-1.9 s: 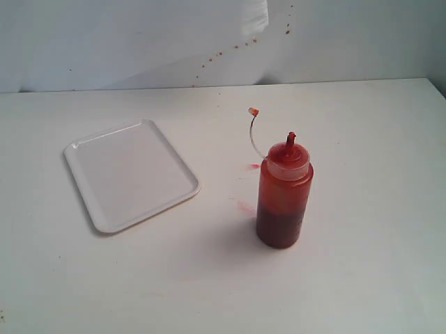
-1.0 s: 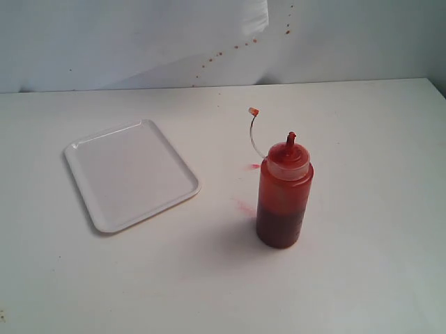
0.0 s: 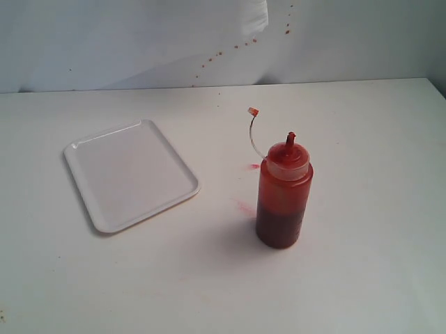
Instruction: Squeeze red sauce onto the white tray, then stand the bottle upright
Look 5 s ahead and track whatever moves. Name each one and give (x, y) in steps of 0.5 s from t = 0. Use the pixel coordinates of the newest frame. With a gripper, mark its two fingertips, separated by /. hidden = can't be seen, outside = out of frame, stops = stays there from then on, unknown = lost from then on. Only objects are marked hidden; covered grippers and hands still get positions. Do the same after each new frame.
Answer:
red sauce squeeze bottle: (284, 195) (284, 195) (284, 195) (284, 195) (284, 195) (284, 195) (284, 195) (284, 195) (284, 195) (284, 195) (293, 194)
robot's left gripper: outside (130, 138)/(130, 138) (160, 178)/(160, 178) (187, 202)/(187, 203) (201, 181)/(217, 226) (193, 153)/(217, 194) (218, 173)/(227, 214) (259, 197)/(262, 248) (276, 197)/(279, 249) (288, 197)/(293, 248) (300, 202)/(306, 256)

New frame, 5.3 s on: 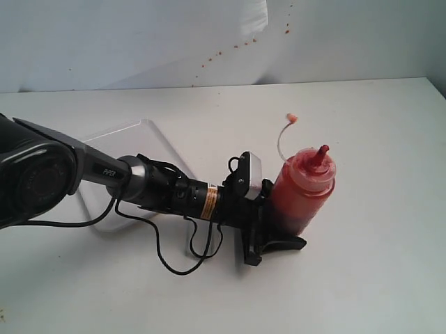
red sauce squeeze bottle: (300, 193) (295, 190) (266, 126) (226, 80) (160, 85) (93, 91) (70, 95) (73, 107) (87, 117) (82, 122) (82, 111)
robot's left gripper: (300, 208)/(305, 245) (296, 202)/(300, 239) (262, 135)/(266, 169) (254, 114)/(255, 152) (162, 115)/(168, 150) (101, 116)/(112, 146) (72, 111)/(89, 140) (70, 116)/(87, 149) (69, 98)/(83, 136) (55, 90)/(61, 128) (61, 70)/(60, 106)
robot's right gripper: outside outside outside outside outside outside outside (282, 7)/(282, 7) (255, 57)/(255, 57) (165, 103)/(193, 79) (113, 126)/(149, 87)

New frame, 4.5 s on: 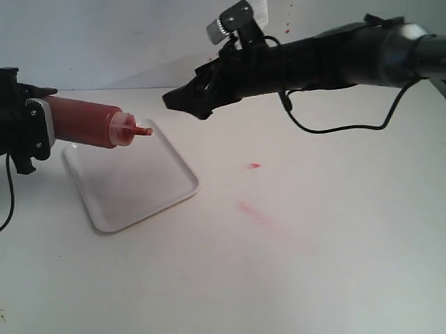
red sauce squeeze bottle: (82, 122) (82, 111) (82, 106) (83, 110) stops
robot's left gripper: (55, 90)/(61, 128) (61, 70)/(60, 106) (66, 55)/(60, 84) (72, 60)/(62, 86) stops
robot's right gripper: (165, 103)/(193, 79) (113, 126)/(149, 87) (76, 116)/(116, 86) (76, 134)/(114, 104) (71, 133)/(98, 111) (72, 131)/(99, 110) (72, 131)/(99, 110) (71, 131)/(101, 108) (63, 132)/(107, 96) (65, 130)/(92, 104) (65, 130)/(92, 104)

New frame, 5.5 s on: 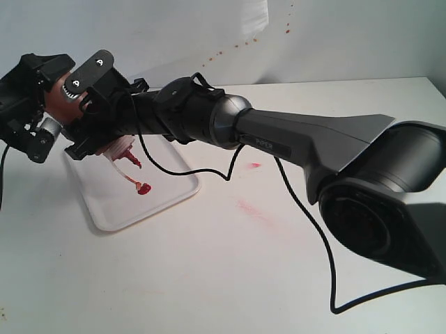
red sauce squeeze bottle: (84, 113) (78, 114) (63, 107) (37, 86) (90, 101) (97, 96) (97, 95) (96, 109) (133, 102) (179, 96) (225, 91)
robot's left gripper: (72, 59)/(62, 85) (59, 70)/(56, 103) (34, 78)/(51, 115) (44, 106)/(73, 127) (106, 131)/(124, 151) (116, 128)/(134, 148) (116, 128)/(134, 148) (115, 121)/(139, 148) stops
robot's right gripper: (64, 132)/(93, 104) (56, 132)/(97, 89) (114, 120)/(142, 84) (139, 87)/(158, 60) (76, 120)/(108, 88) (66, 101)/(89, 83) (65, 102)/(89, 83) (66, 109)/(90, 90) (111, 100)/(127, 78) (152, 110)/(160, 87) (205, 100)/(212, 81)

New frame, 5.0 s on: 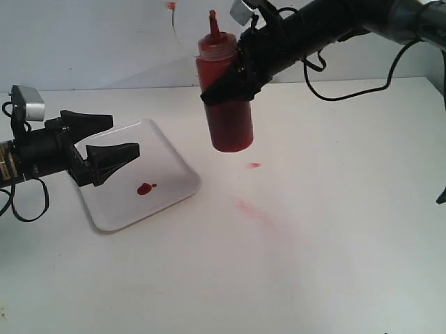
red sauce squeeze bottle: (225, 91) (266, 145) (279, 184) (283, 209) (281, 215) (280, 222) (279, 227) (279, 232) (279, 237) stops
robot's left gripper: (116, 121)/(140, 149) (116, 121)/(140, 149) (116, 121)/(140, 149) (116, 121)/(140, 149) (116, 120)/(140, 148) (115, 120)/(140, 148) (115, 120)/(140, 148) (115, 120)/(140, 148) (115, 120)/(140, 148) (116, 121)/(140, 149) (108, 88)/(130, 120)
robot's right gripper: (205, 100)/(212, 81) (251, 154)/(250, 126) (257, 199)/(257, 169) (261, 213)/(266, 184) (258, 227)/(260, 198) (255, 230)/(259, 191) (252, 221)/(255, 182) (250, 182)/(256, 140) (248, 119)/(262, 82) (332, 20)/(333, 20) (418, 12)/(418, 12)

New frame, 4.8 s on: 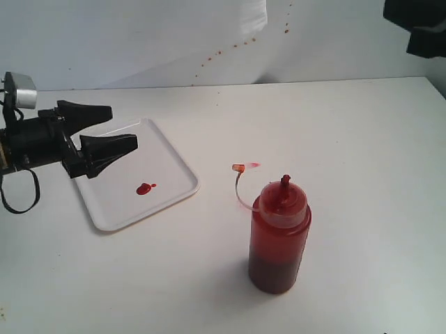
robot's left gripper: (115, 114)/(139, 142) (126, 59)/(130, 71) (218, 68)/(218, 68) (341, 183)/(341, 183) (310, 114)/(310, 114) (5, 150)/(5, 150) outside (31, 297)/(31, 297) outside outside outside
robot's right gripper: (386, 6)/(386, 6) (444, 14)/(444, 14) stops

